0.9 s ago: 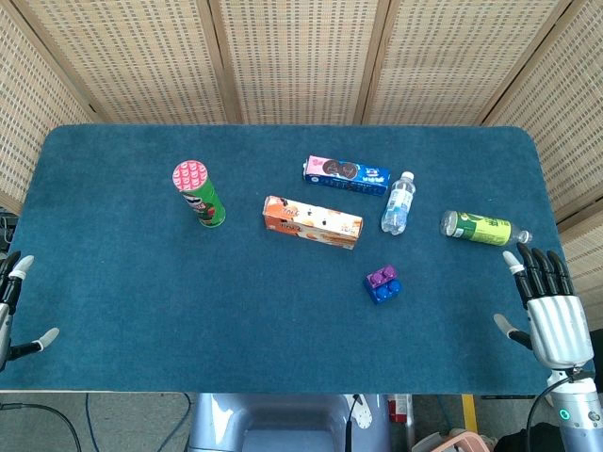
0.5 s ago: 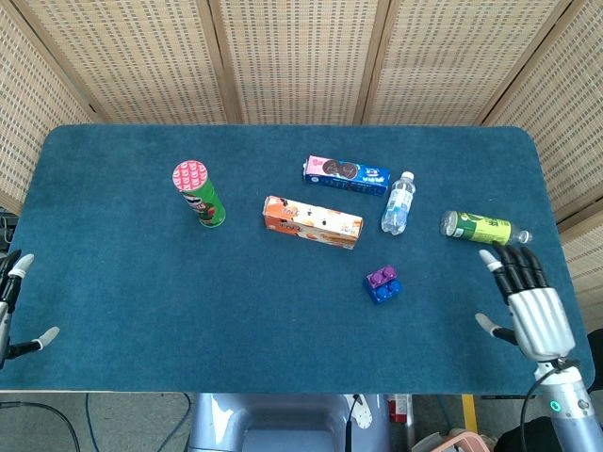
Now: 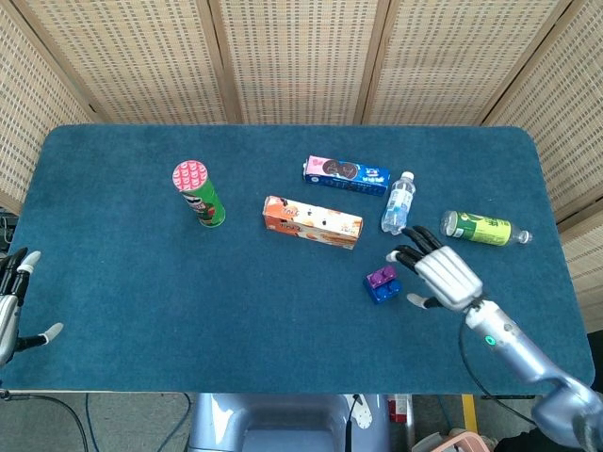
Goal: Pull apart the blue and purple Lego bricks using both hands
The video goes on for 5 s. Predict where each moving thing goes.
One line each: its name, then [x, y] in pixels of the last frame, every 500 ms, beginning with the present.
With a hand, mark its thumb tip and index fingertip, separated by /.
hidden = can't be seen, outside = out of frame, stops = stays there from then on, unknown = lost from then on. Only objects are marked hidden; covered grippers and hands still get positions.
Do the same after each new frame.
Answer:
blue Lego brick: [383, 288] [383, 288] [382, 287] [381, 286] [374, 285] [333, 271] [292, 255] [274, 252] [267, 254] [258, 256] [234, 251]
purple Lego brick: [382, 277] [382, 277] [381, 275] [380, 275] [376, 270] [344, 253] [308, 238] [290, 235] [283, 239] [284, 239] [304, 231]
left robot hand: [62, 325]/[40, 252] [64, 324]/[42, 252] [63, 324]/[41, 252] [64, 325]/[43, 252] [64, 324]/[43, 252] [93, 303]/[79, 230] [170, 286]/[174, 212] [232, 277]/[240, 206] [253, 272]/[257, 209] [255, 268]/[259, 226] [230, 264]/[233, 225]
right robot hand: [408, 296]/[387, 259] [380, 284]/[362, 264] [377, 283]/[359, 266] [384, 283]/[366, 266] [376, 276]/[362, 262] [344, 258]/[336, 242] [309, 244]/[303, 226] [291, 241]/[288, 223] [285, 244]/[280, 226] [285, 245]/[280, 227] [305, 234]/[301, 216]

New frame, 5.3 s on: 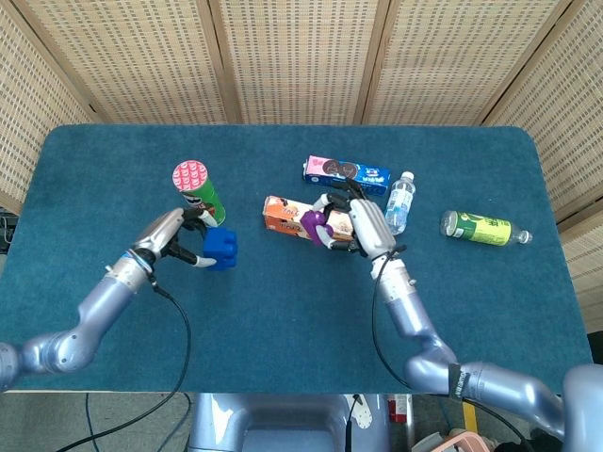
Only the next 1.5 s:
blue Lego brick: [220, 249] [186, 271] [198, 304] [217, 324]
purple Lego brick: [316, 226] [336, 261] [329, 287] [315, 302]
left robot hand: [215, 262]/[217, 225] [171, 276]/[176, 228] [141, 283]/[141, 214] [118, 283]/[109, 209]
right robot hand: [318, 228]/[314, 209] [341, 266]/[335, 236] [371, 284]/[364, 230] [402, 282]/[395, 219]

